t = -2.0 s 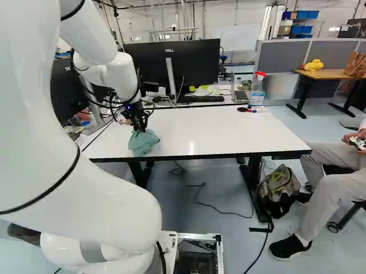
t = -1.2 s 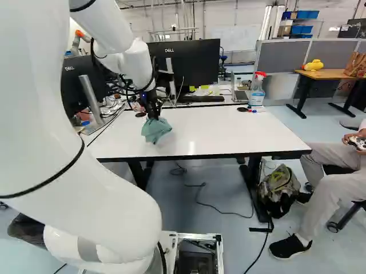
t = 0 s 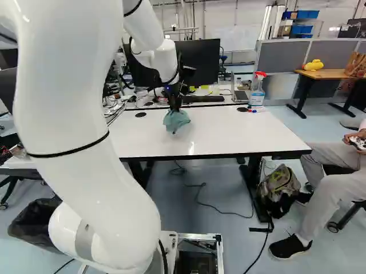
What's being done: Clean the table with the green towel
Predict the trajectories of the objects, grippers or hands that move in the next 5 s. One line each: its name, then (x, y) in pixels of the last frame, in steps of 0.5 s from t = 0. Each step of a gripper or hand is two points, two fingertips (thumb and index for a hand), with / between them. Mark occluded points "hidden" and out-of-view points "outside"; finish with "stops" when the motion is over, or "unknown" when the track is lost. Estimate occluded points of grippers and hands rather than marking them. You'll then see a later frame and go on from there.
green towel: (176, 120) (183, 116) (189, 114) (196, 111) (203, 108) (210, 107) (212, 108) (211, 111) (210, 114) stops
robot's right gripper: (178, 113)/(180, 114) (185, 110)/(187, 111) (192, 107)/(194, 108) (198, 104)/(200, 105) (205, 102)/(207, 103) (212, 100)/(214, 101) (212, 99)/(219, 101) (206, 95)/(224, 102) (200, 97)/(219, 103) (195, 99)/(214, 105) (189, 102)/(208, 108)

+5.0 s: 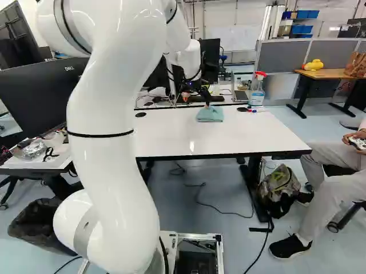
white game controller: (359, 143) (359, 143) (359, 144) (359, 144) (360, 146) (360, 147) (362, 150) stops
human hand on the left: (356, 138)/(348, 143) (356, 138)/(348, 143) (356, 139)/(348, 144) (356, 139)/(348, 144) (357, 140)/(350, 147) (358, 142)/(351, 149) (360, 144)/(354, 152) (361, 147)/(356, 154) stops
robot's right gripper: (189, 102)/(208, 108) (183, 105)/(203, 111) (174, 107)/(195, 113) (166, 110)/(188, 116) (167, 110)/(188, 116) (167, 112)/(189, 118) (168, 115)/(190, 120) (168, 119)/(190, 122) (165, 123)/(188, 125) (162, 126)/(186, 128) (159, 129)/(184, 130)

